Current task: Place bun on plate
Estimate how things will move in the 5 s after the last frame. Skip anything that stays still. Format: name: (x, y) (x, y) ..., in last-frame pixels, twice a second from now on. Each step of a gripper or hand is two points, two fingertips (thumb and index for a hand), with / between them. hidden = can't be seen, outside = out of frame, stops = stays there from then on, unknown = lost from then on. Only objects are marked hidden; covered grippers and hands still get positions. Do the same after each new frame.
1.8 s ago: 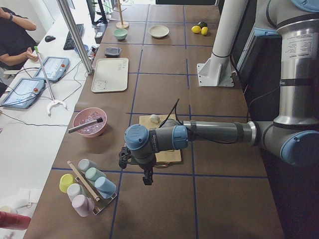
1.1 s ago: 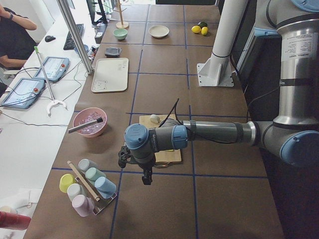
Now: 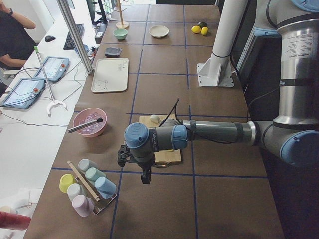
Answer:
cream round plate: (159, 31) (159, 31) (159, 31) (159, 31) (159, 31) (159, 31) (159, 31) (158, 33) (155, 37) (153, 40) (152, 46)
hand on the right: (1, 5)/(1, 2) (1, 5)/(1, 1) (1, 4)/(1, 1) (4, 7)/(2, 5) (9, 14)/(6, 14) (13, 21)/(9, 22) outside outside outside outside outside
robot's right gripper: (159, 3)/outside (158, 6)/(159, 2) (158, 15)/(158, 11) (159, 25)/(160, 21) (160, 27)/(160, 24) (160, 28)/(161, 25) (160, 28)/(160, 26) (160, 28)/(160, 27) (160, 27)/(160, 27) (155, 28)/(155, 28) (154, 44)/(154, 44)

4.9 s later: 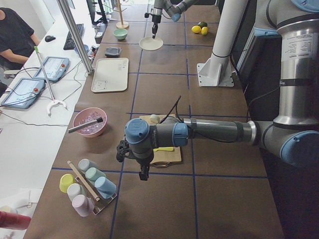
cream round plate: (151, 43) (154, 54) (157, 65) (159, 71) stops
robot's left gripper: (147, 177)/(150, 159) (147, 177)/(150, 159) (147, 177)/(150, 159) (147, 177)/(150, 158) (141, 170)/(146, 153) (145, 145)/(149, 130) (154, 126)/(156, 113) (157, 123)/(157, 111) (154, 123)/(155, 112) (154, 124)/(155, 113) (156, 124)/(157, 114)
robot's right gripper: (154, 39)/(154, 39) (157, 56)/(157, 56) (162, 63)/(162, 63) (163, 64)/(163, 64) (160, 61)/(162, 58) (156, 49)/(159, 43) (153, 33)/(153, 27) (151, 22)/(150, 16) (152, 17)/(151, 11) stops

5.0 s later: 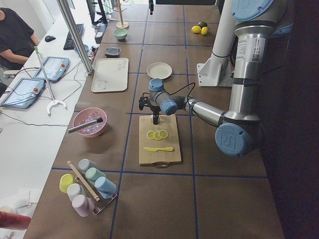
small white bun: (155, 118) (155, 118) (155, 118) (154, 114) (154, 100) (153, 85) (157, 71) (159, 66) (160, 69) (160, 71) (160, 72)
robot's left gripper: (156, 124)/(157, 114) (156, 125)/(157, 115) (157, 123)/(157, 117) (156, 121)/(157, 117) (156, 113)/(157, 110) (157, 89)/(156, 86) (161, 72)/(161, 69) (160, 68)/(160, 66) (160, 71)/(160, 69) (162, 72)/(161, 70) (162, 73)/(161, 69)
robot's right gripper: (152, 15)/(150, 10) (151, 15)/(150, 10) (151, 15)/(150, 10) (151, 15)/(150, 10) (151, 15)/(150, 9) (152, 12)/(151, 7) (154, 8)/(153, 3) (155, 1)/outside outside stops

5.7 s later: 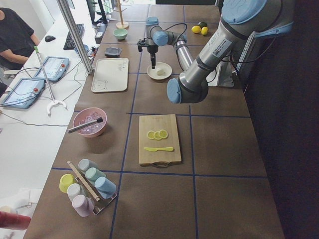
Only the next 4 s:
robot's left gripper: (154, 69)/(153, 62) (145, 77)/(147, 70) (135, 98)/(139, 88) (135, 137)/(139, 122) (136, 169)/(140, 151) (136, 176)/(140, 158) (138, 179)/(141, 161) (137, 181)/(141, 163) (136, 183)/(140, 165)

